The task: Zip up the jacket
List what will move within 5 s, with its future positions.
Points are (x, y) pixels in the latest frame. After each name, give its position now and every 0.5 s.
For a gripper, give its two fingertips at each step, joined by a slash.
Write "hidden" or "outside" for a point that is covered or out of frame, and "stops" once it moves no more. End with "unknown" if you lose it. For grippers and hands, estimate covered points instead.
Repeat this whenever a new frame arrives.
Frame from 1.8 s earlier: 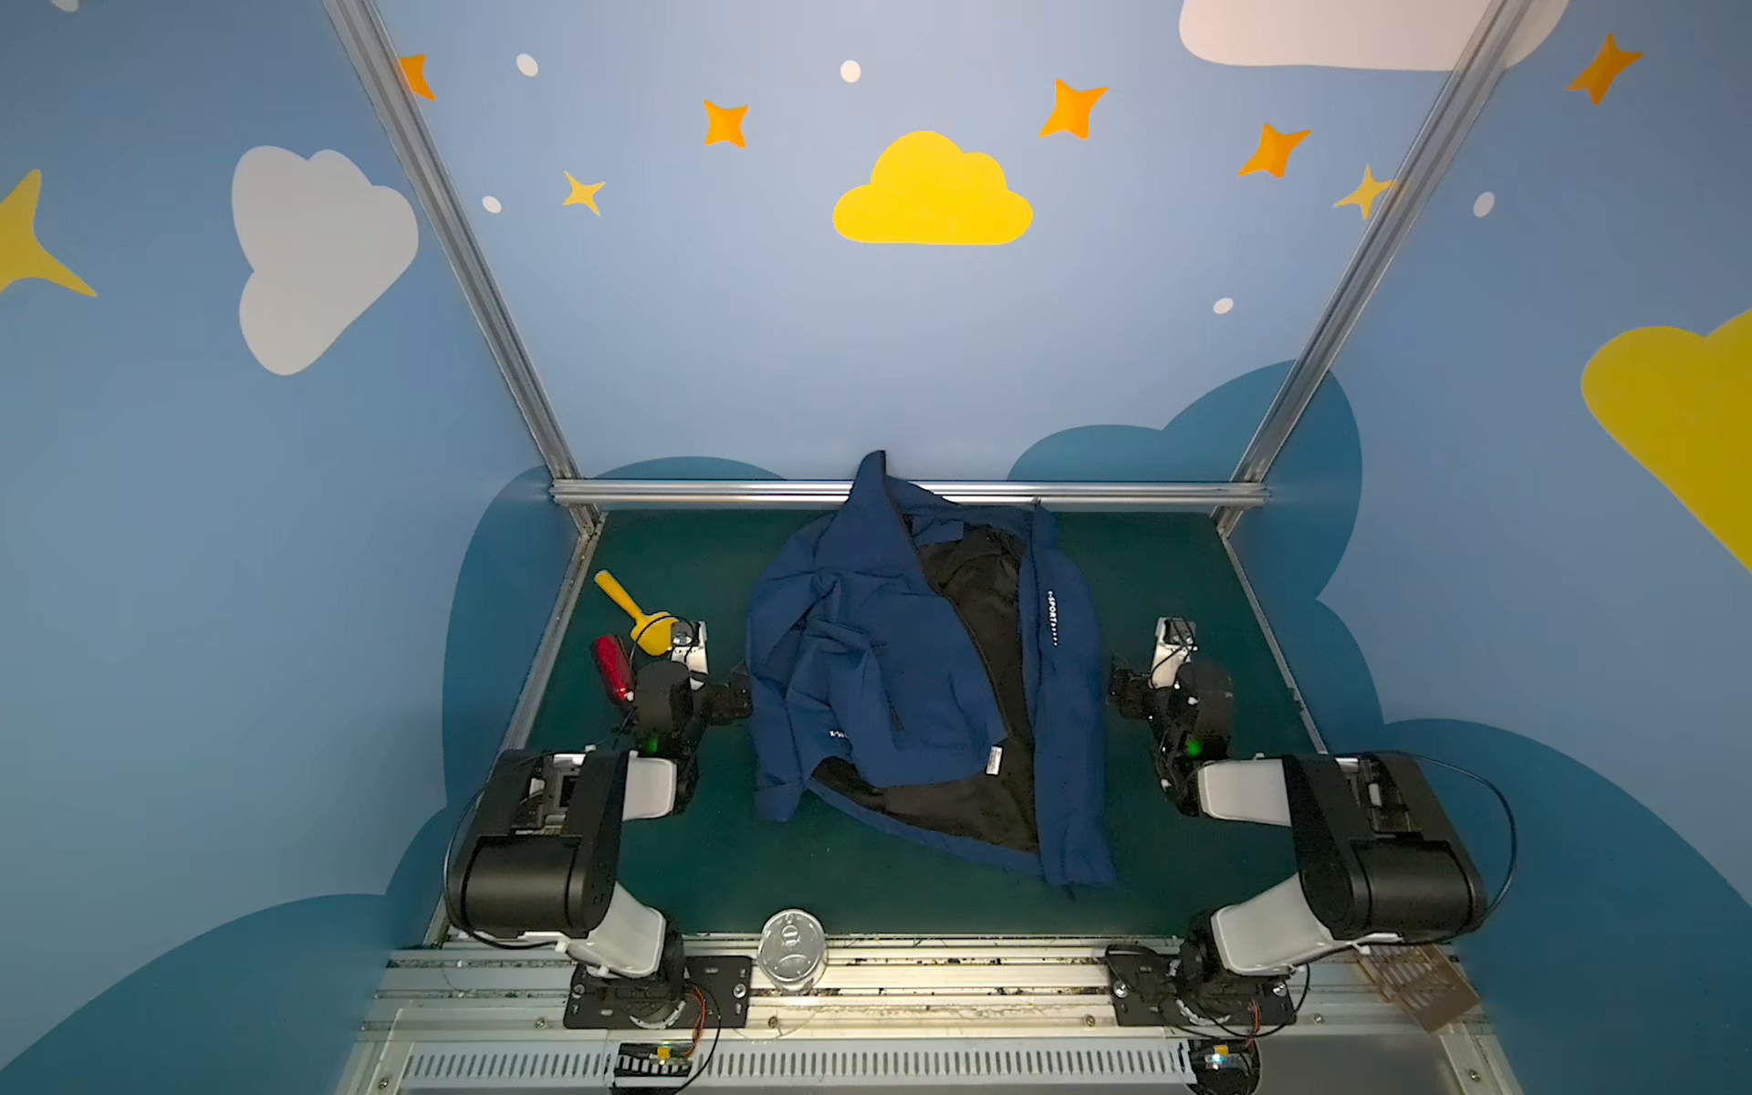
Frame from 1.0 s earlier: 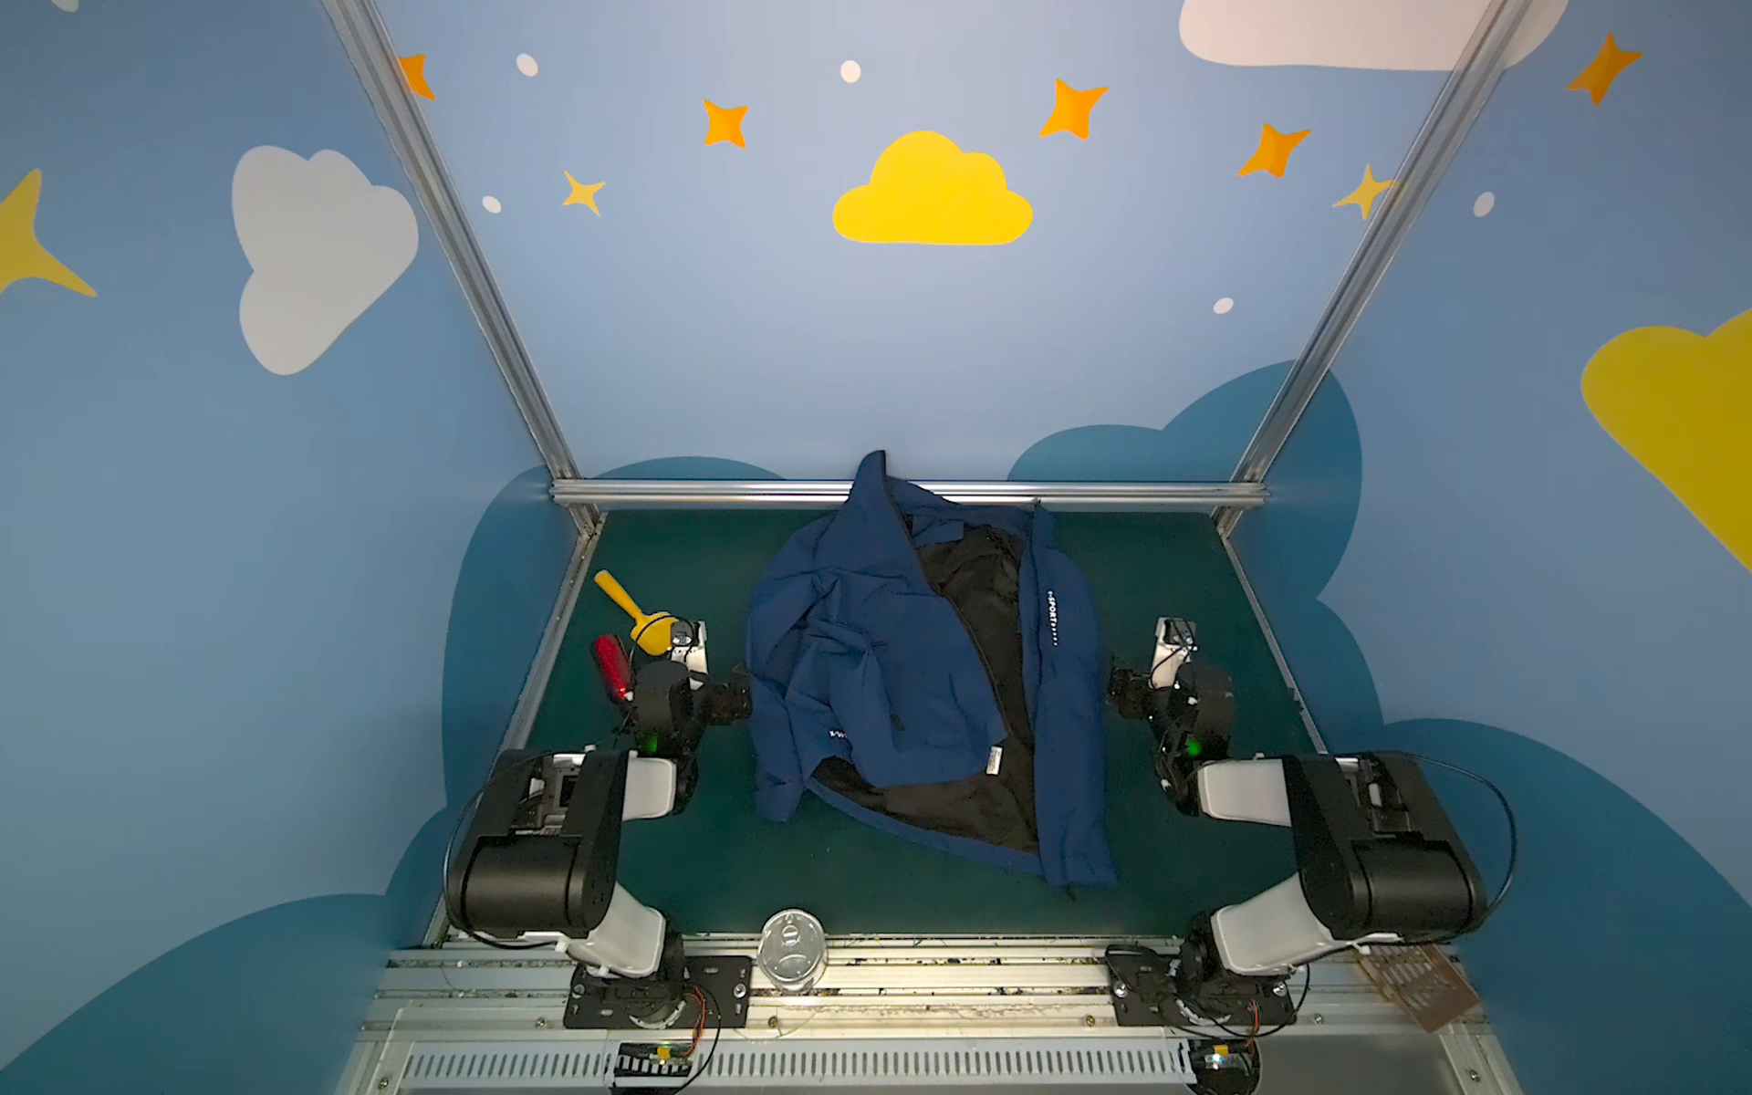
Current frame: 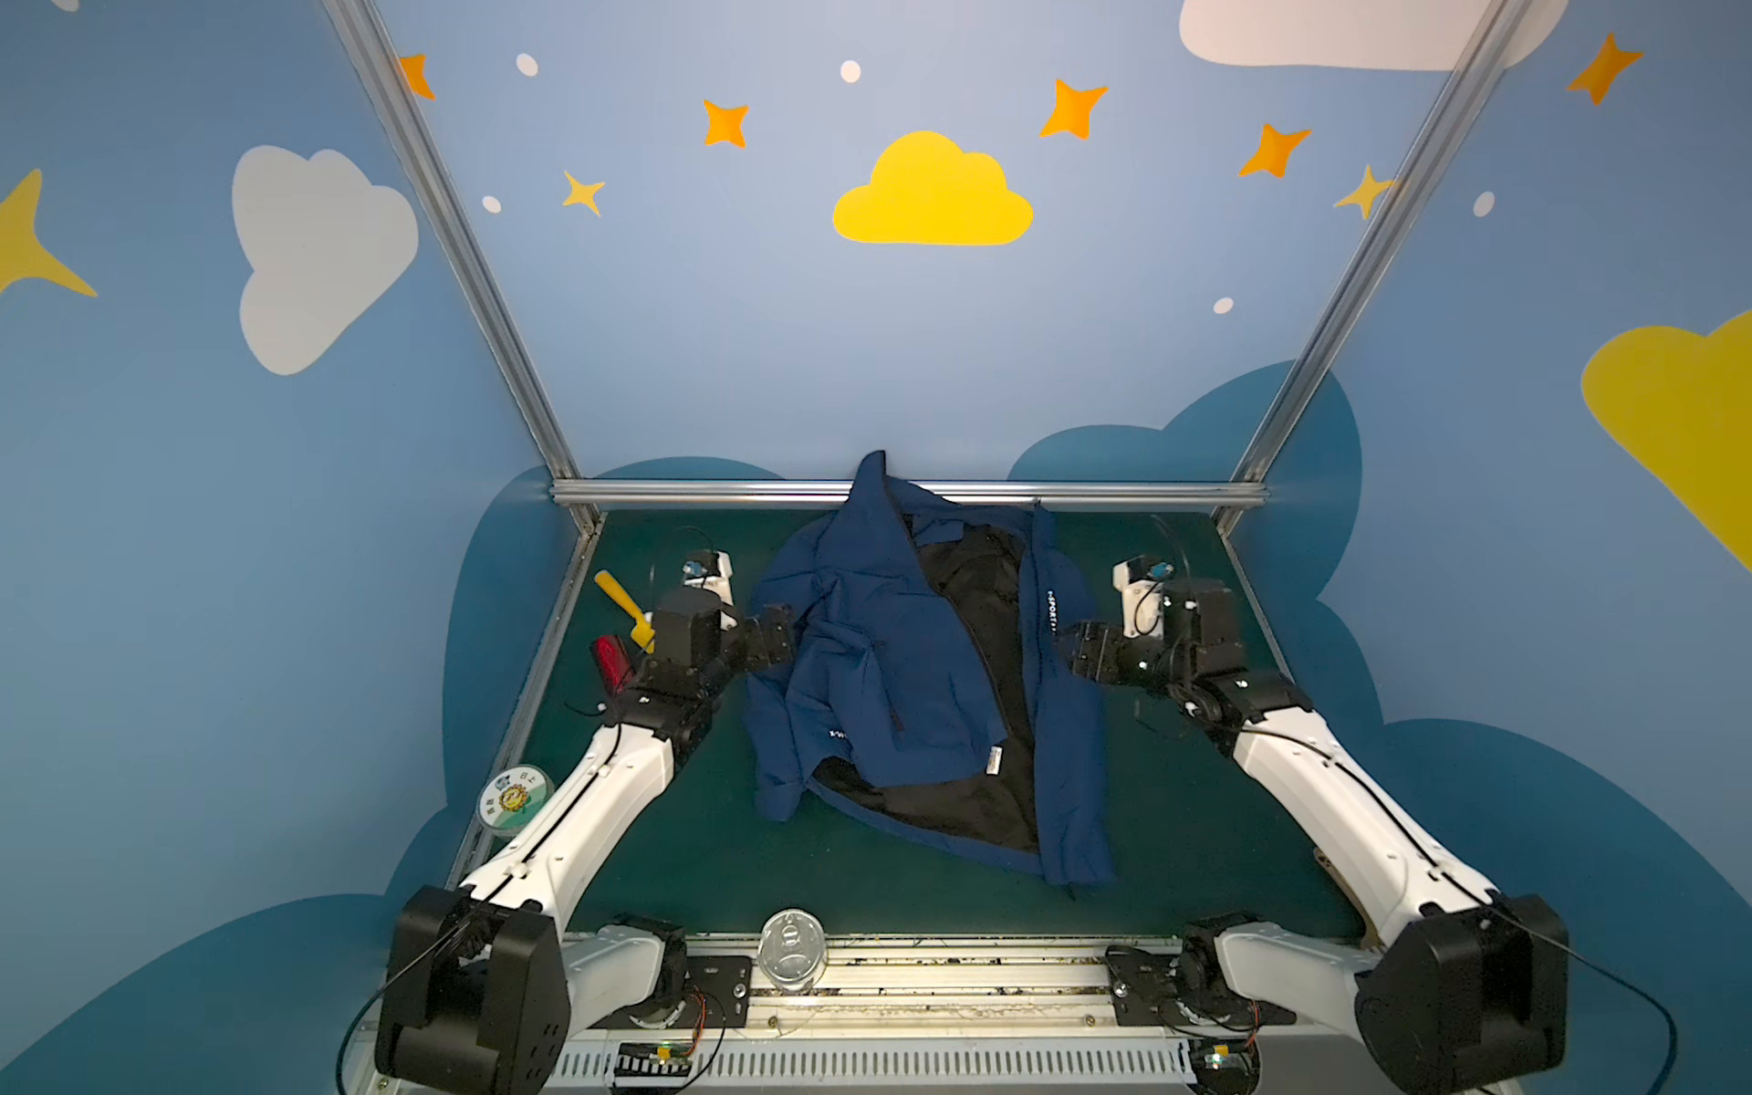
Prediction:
left gripper: (794, 624)/(791, 657) (847, 663)/(851, 696) (887, 683)/(892, 716) (920, 667)/(923, 689) (939, 665)/(941, 678) (934, 655)/(938, 665) (924, 652)/(929, 660) (912, 656)/(918, 664) stops
right gripper: (1059, 635)/(1062, 665) (1012, 695)/(1015, 719) (993, 716)/(996, 733) (967, 684)/(968, 696) (933, 662)/(933, 675) (933, 648)/(933, 664) (936, 643)/(936, 656) (944, 643)/(944, 651) (939, 639)/(939, 649) (925, 634)/(925, 645) (912, 632)/(918, 646)

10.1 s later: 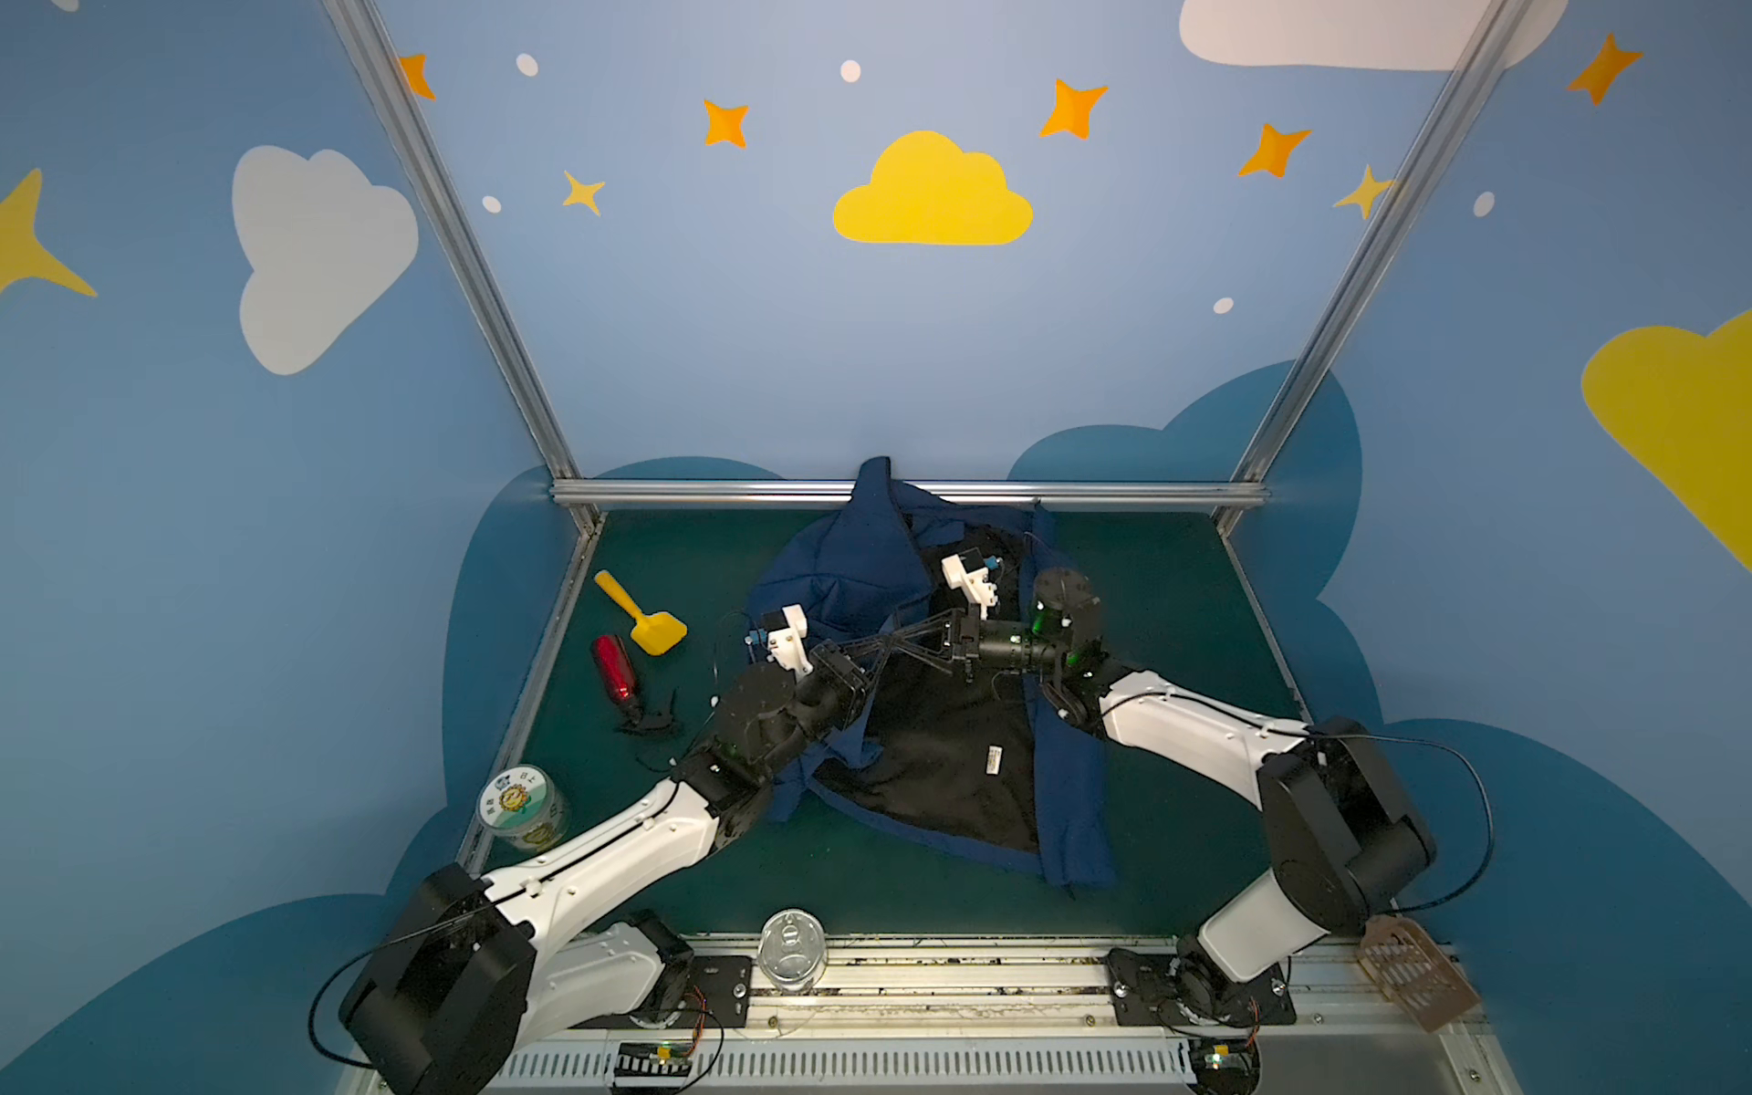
left gripper: (876, 649)/(881, 657) (873, 652)/(879, 660) (871, 656)/(876, 664) (862, 665)/(868, 673) (854, 674)/(860, 682) stops
right gripper: (884, 632)/(887, 646) (890, 632)/(892, 643) (949, 673)/(952, 689) (984, 772)/(992, 788) (1009, 867)/(1024, 881) (1021, 878)/(1045, 881) (1021, 884)/(1051, 881) (1036, 888)/(1079, 890) (1048, 886)/(1097, 888) (1068, 881)/(1103, 887) (1087, 879)/(1106, 887)

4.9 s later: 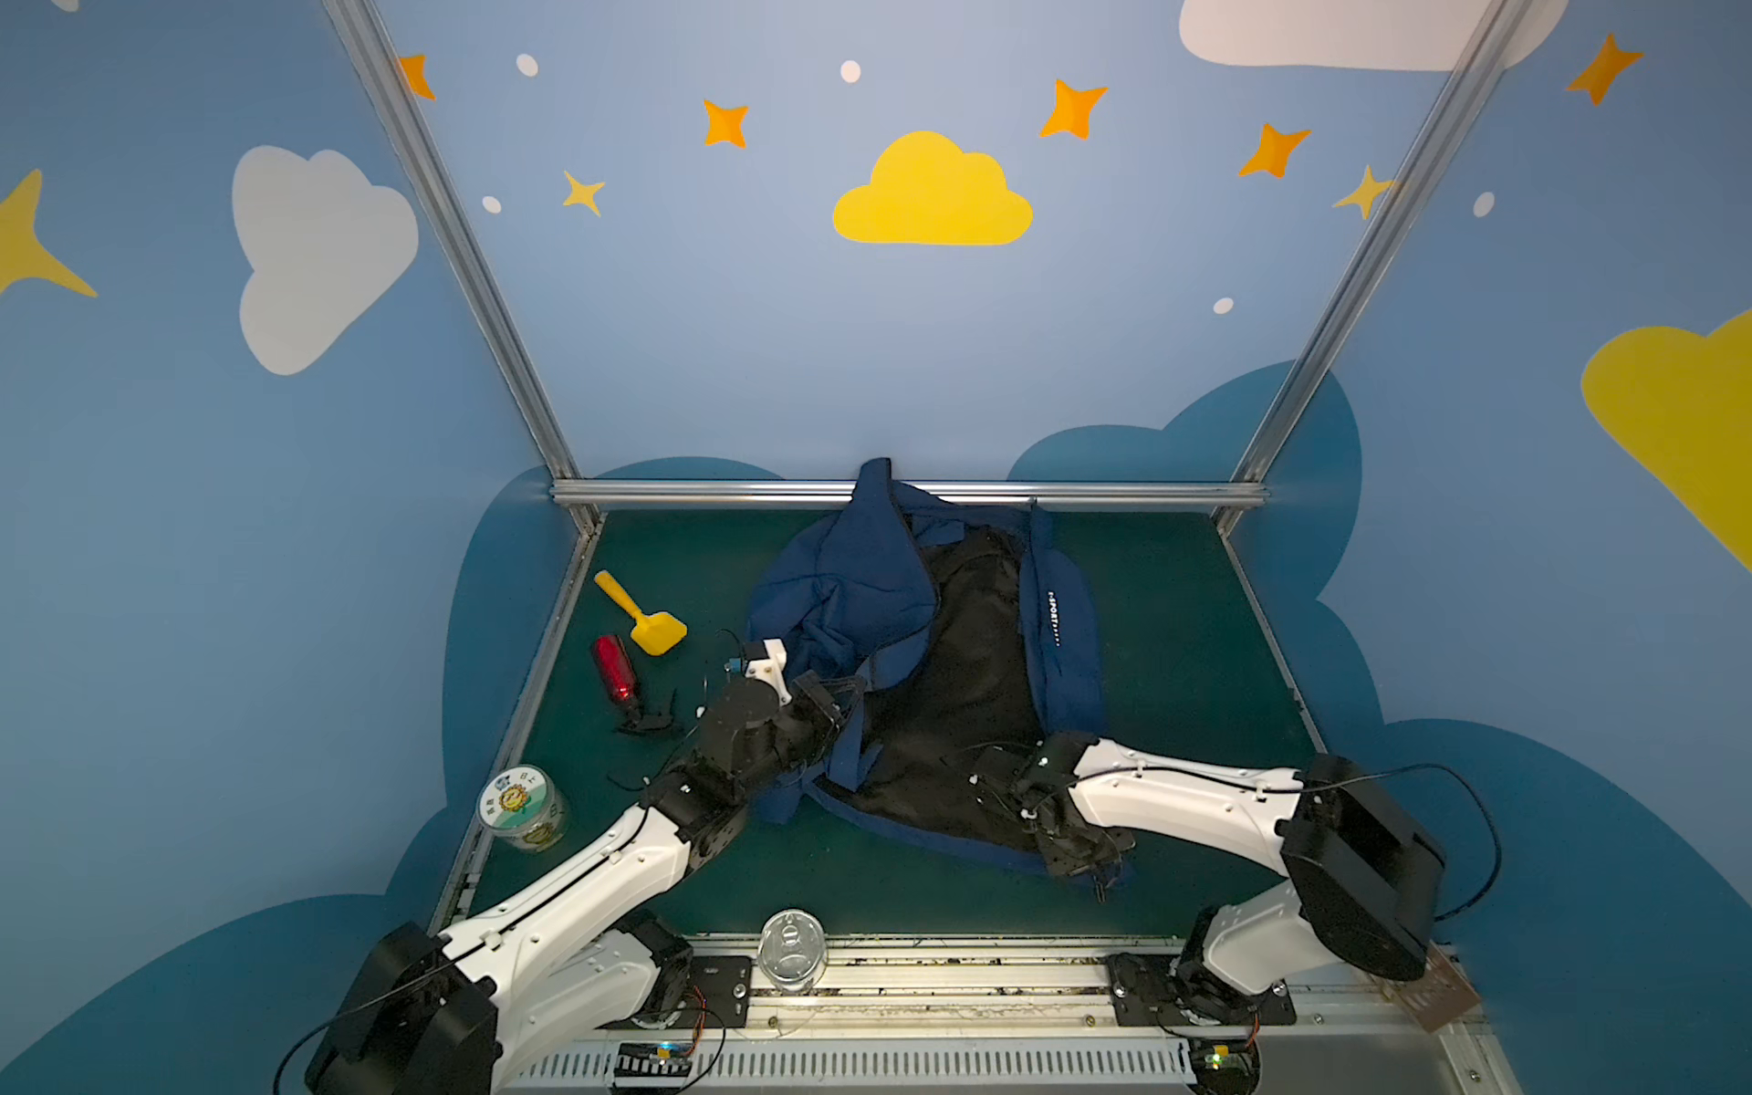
left gripper: (854, 682)/(860, 690) (854, 682)/(860, 690) (854, 682)/(860, 690) (854, 683)/(860, 692) (868, 667)/(873, 675) (888, 641)/(894, 649) (905, 622)/(910, 630) (920, 606)/(925, 614) (934, 591)/(940, 600) stops
right gripper: (1084, 879)/(1106, 887) (1094, 881)/(1108, 887) (1100, 883)/(1111, 889) (1100, 882)/(1111, 888) (1059, 810)/(1065, 817) (996, 704)/(995, 711) (974, 650)/(971, 659) (973, 624)/(970, 632) (971, 600)/(968, 608) stops

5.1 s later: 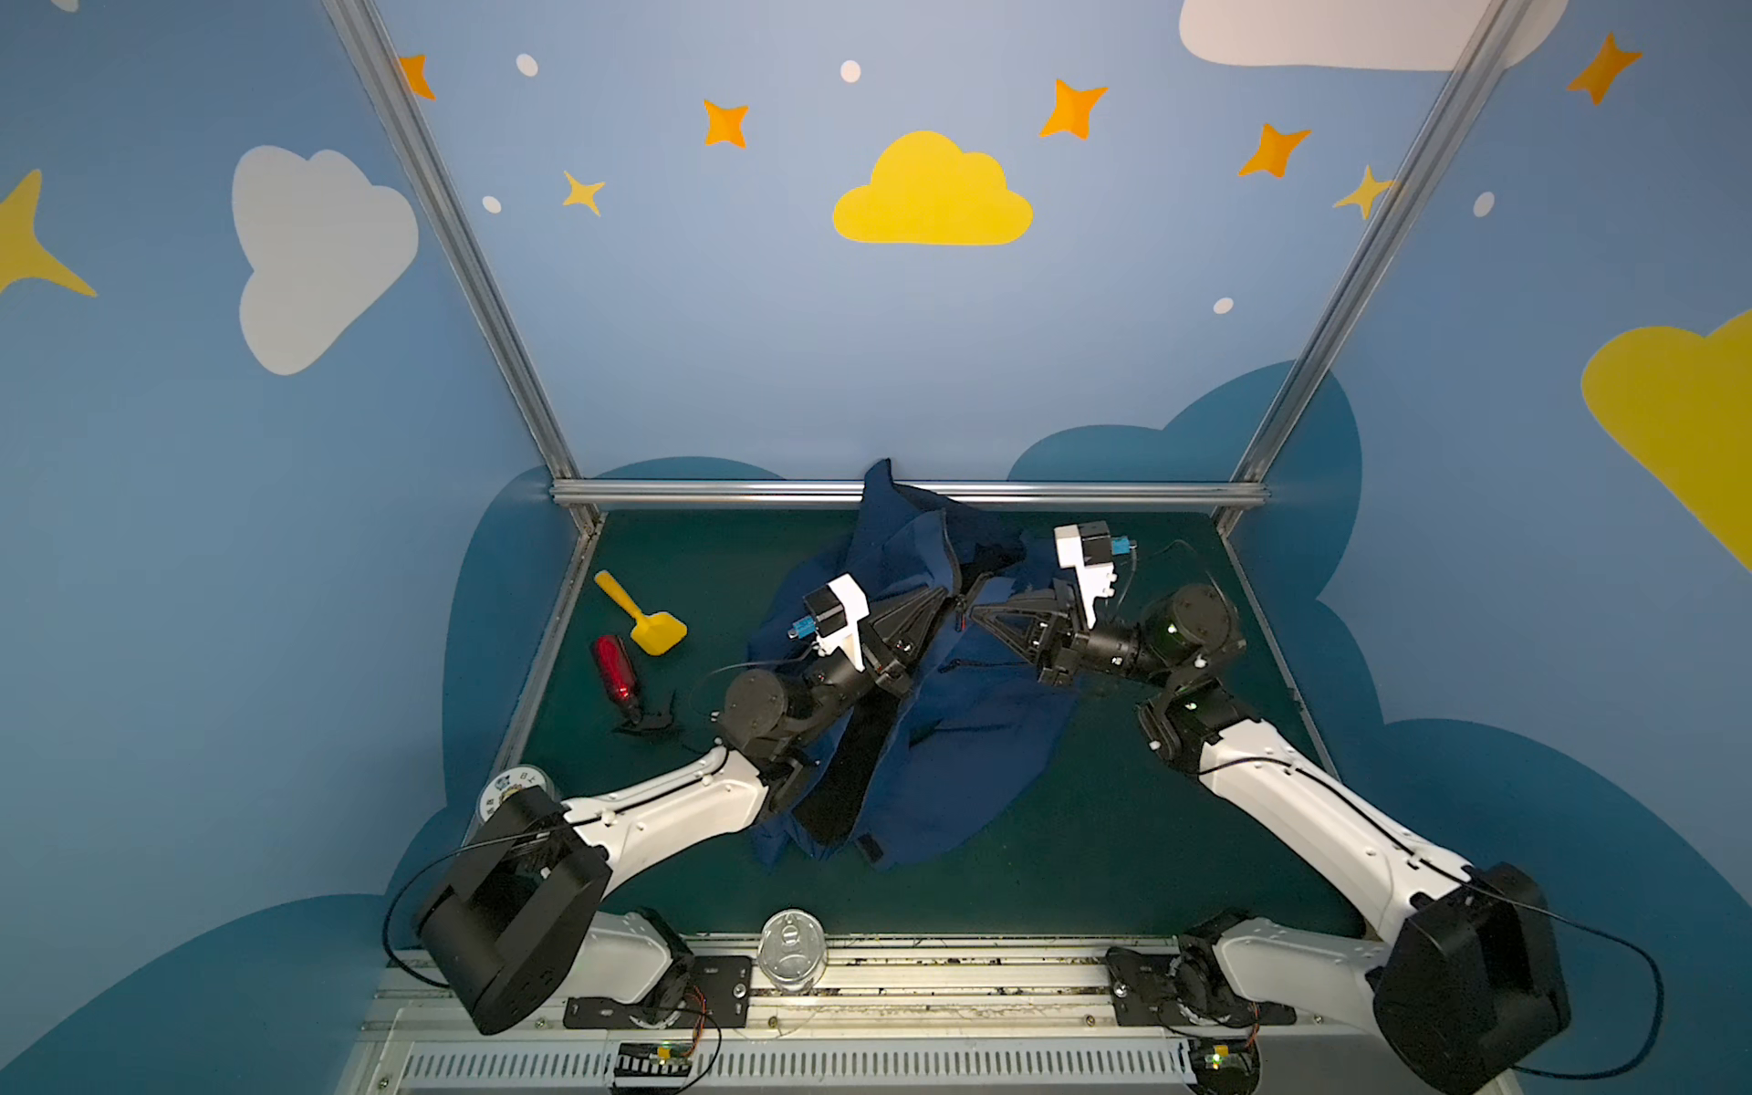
left gripper: (947, 594)/(953, 602) (950, 594)/(955, 602) (950, 594)/(955, 602) (950, 594)/(955, 602) (950, 594)/(955, 602) (948, 609)/(951, 618) (945, 620)/(948, 628) (942, 630)/(943, 638) stops
right gripper: (966, 602)/(964, 610) (966, 600)/(964, 608) (969, 597)/(966, 605) (972, 594)/(969, 602) (972, 592)/(969, 600) (967, 604)/(965, 613) (966, 614)/(964, 625) (975, 639)/(970, 654) (999, 656)/(992, 675) (979, 658)/(991, 667) (947, 639)/(968, 640)

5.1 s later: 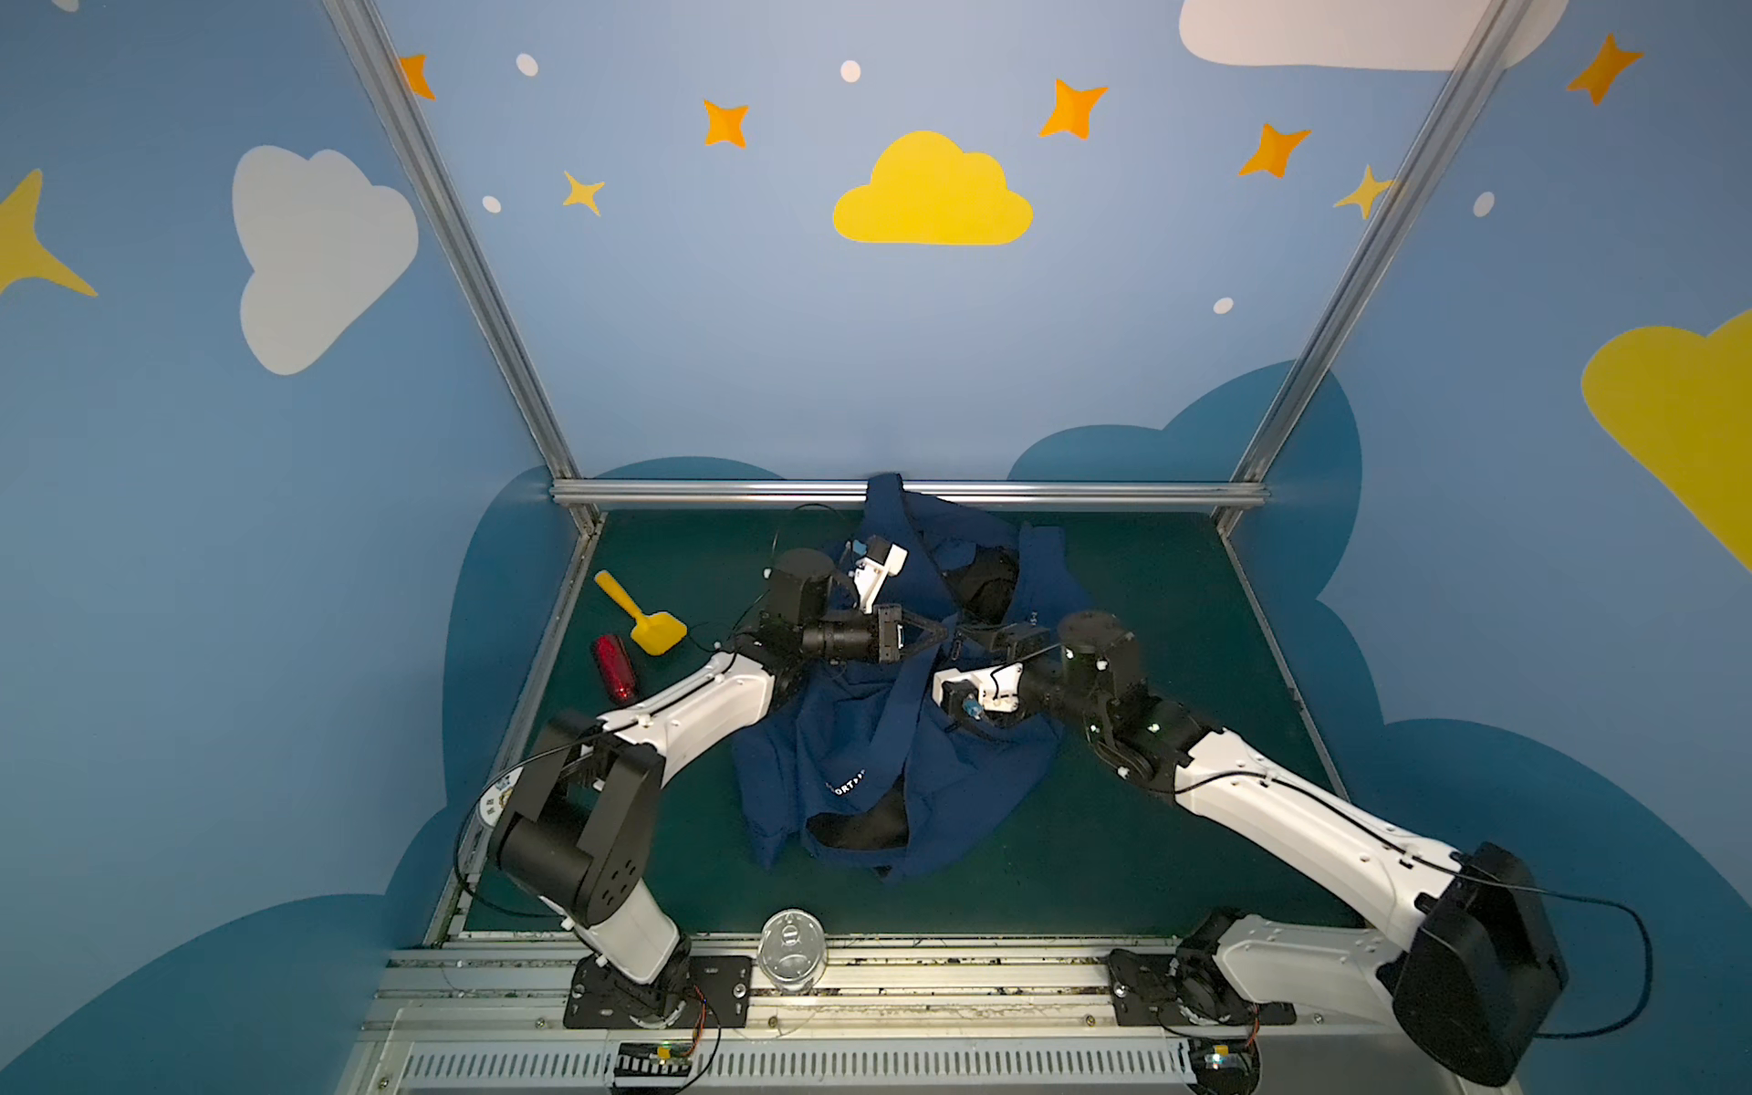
left gripper: (933, 630)/(933, 638) (933, 630)/(933, 638) (933, 630)/(933, 638) (930, 630)/(930, 638) (928, 630)/(928, 638) (923, 631)/(923, 640) (911, 640)/(911, 648) (901, 665)/(901, 673) (878, 705)/(875, 713) (873, 715)/(871, 724) (886, 707)/(886, 715)
right gripper: (939, 632)/(961, 632) (928, 630)/(945, 627) (928, 632)/(939, 632) (929, 629)/(937, 629) (941, 620)/(944, 625) (948, 613)/(948, 621) (935, 613)/(935, 621) (912, 638)/(913, 647) (876, 680)/(879, 688) (878, 685)/(881, 693) (889, 674)/(889, 682)

